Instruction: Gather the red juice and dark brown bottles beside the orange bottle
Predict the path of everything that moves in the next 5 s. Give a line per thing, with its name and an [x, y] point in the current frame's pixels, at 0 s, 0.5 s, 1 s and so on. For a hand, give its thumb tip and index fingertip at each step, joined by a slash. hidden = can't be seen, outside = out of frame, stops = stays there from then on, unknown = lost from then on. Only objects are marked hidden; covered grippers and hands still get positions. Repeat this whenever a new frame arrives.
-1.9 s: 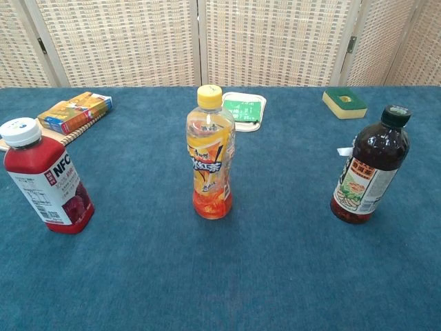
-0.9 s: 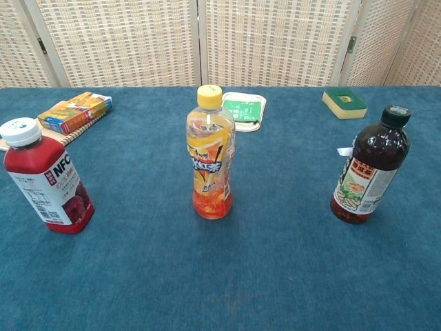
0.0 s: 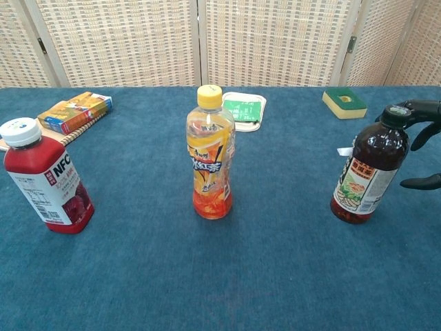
dark brown tea bottle: [369, 168] [369, 168] [358, 159] [326, 150] [289, 154] [282, 163] [278, 165] stops
right hand: [402, 183]/[376, 120] [378, 186]/[357, 126] [361, 176]/[350, 121] [326, 166]/[318, 113] [290, 169]/[283, 114] [282, 179]/[274, 121] [281, 181]/[265, 124] [286, 178]/[268, 102] [326, 165]/[298, 72] [412, 155]/[368, 44] outside

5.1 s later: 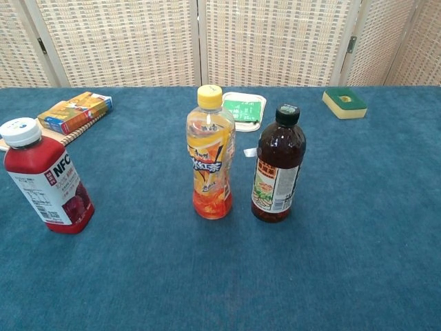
red juice bottle: [48, 179] [48, 179] [48, 179] [48, 180] [48, 181] [58, 174] [87, 161] [112, 153] [130, 155] [140, 162] [144, 167]
left hand: outside [3, 188]/[25, 114] [28, 193]/[49, 131] [48, 188]/[63, 140] [56, 184]/[58, 144] [69, 176]/[66, 136] [99, 165]/[96, 125] [126, 159]/[122, 119] [146, 162]/[141, 121] [157, 169]/[151, 128] [162, 175]/[156, 132]

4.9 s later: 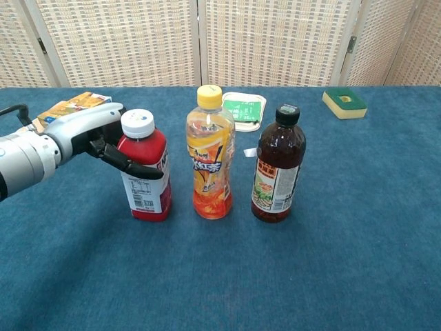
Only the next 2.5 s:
left hand: [162, 175]/[156, 133] [159, 175]/[160, 123] [151, 172]/[156, 113] [123, 166]/[133, 102] [66, 163]/[86, 90] [21, 163]/[45, 85]

